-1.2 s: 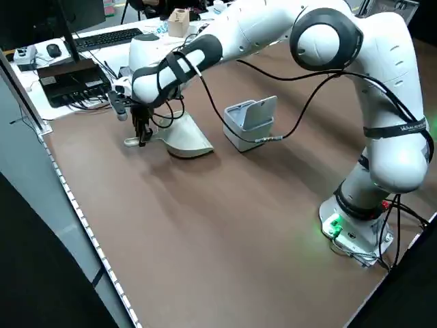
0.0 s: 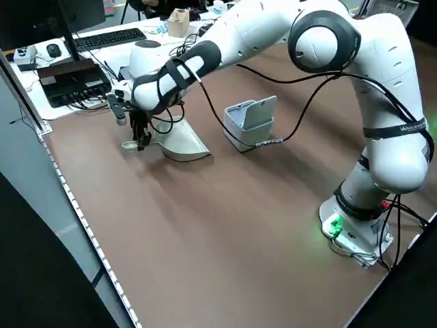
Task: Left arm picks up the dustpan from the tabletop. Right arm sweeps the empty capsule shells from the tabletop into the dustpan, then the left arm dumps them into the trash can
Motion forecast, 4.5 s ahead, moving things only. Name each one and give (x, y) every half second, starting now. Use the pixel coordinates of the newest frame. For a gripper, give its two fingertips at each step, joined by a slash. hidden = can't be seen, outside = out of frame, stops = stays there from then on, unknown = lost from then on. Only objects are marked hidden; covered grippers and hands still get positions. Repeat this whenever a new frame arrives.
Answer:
black robot gripper: (141, 150)/(139, 143) (149, 124)/(148, 117) (156, 101)/(155, 94) outside outside outside outside outside outside outside

